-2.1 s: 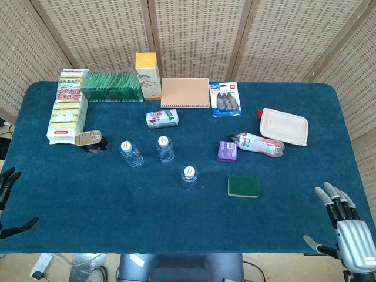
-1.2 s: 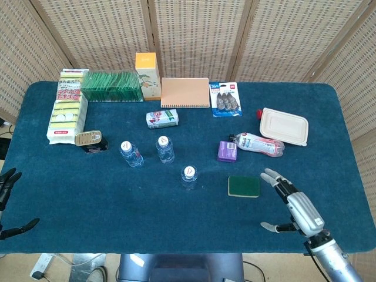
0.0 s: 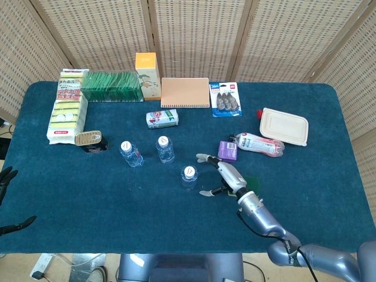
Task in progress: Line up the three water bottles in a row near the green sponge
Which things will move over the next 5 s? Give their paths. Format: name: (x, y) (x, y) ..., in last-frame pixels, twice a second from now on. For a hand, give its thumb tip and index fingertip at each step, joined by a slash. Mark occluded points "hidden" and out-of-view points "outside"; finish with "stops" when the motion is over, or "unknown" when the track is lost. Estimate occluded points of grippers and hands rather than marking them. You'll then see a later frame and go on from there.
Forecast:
clear water bottle with white cap: (189, 178) (188, 180) (192, 181) (210, 178) (213, 183) (218, 185) stops
left robot hand: (36, 216)/(18, 170) (36, 216)/(18, 170) (36, 217)/(17, 171) (37, 218)/(18, 172) (37, 219)/(19, 172) (36, 219)/(18, 172) (36, 219)/(17, 172) (44, 212)/(26, 163) (70, 195)/(57, 145) (111, 179)/(104, 128) (153, 168)/(149, 119)
right robot hand: (199, 192)/(197, 156) (190, 189)/(189, 165) (193, 188)/(196, 170) (210, 187)/(213, 168) (214, 191)/(217, 173) (220, 193)/(222, 171) (231, 197)/(231, 158) (263, 217)/(267, 171) (287, 235)/(294, 185) (289, 238)/(296, 187) (289, 238)/(296, 187)

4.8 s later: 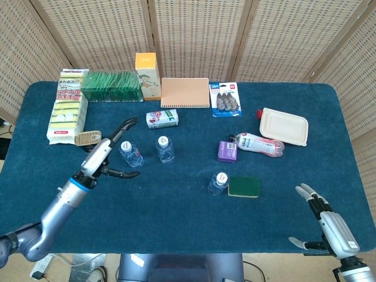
clear water bottle with white cap: (165, 150) (165, 150) (165, 150) (165, 150) (166, 150) (164, 157) (169, 167) (185, 180) (190, 183) stops
left robot hand: (140, 173)/(137, 121) (172, 162)/(166, 116) (176, 157)/(167, 114) (177, 158)/(167, 118) (180, 162)/(170, 125) (177, 153)/(178, 149) (183, 166)/(184, 162) (198, 183)/(199, 176) (204, 186)/(205, 179) (204, 188)/(206, 164) (198, 189)/(199, 149)

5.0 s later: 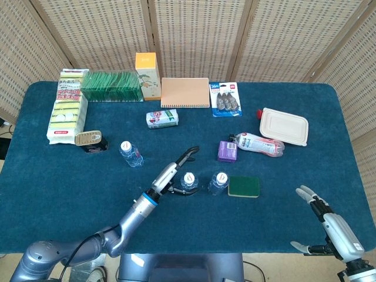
clear water bottle with white cap: (131, 154) (131, 154) (131, 154) (131, 154) (131, 154) (131, 154) (133, 155) (133, 158) (153, 181) (160, 185) (162, 188)
left robot hand: (198, 189)/(199, 149) (177, 185)/(178, 139) (133, 171)/(125, 122) (110, 168)/(100, 125) (113, 167)/(103, 130) (133, 164)/(124, 128) (140, 157)/(138, 132) (140, 160)/(143, 150) (159, 185)/(164, 175) (166, 189)/(170, 177) (168, 192)/(172, 181)
right robot hand: (291, 242)/(296, 190) (288, 245)/(293, 192) (290, 244)/(294, 191) (302, 223)/(318, 176) (315, 212)/(338, 170) (313, 214)/(335, 172) (313, 214)/(335, 172) (313, 215)/(334, 172) stops

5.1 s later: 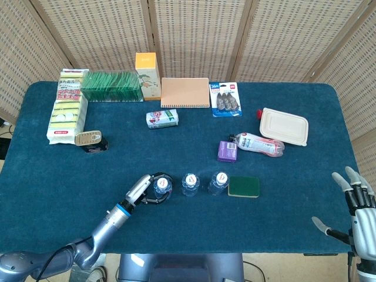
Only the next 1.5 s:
left robot hand: (169, 193)/(173, 182) (169, 194)/(175, 167) (159, 197)/(160, 160) (110, 194)/(104, 152)

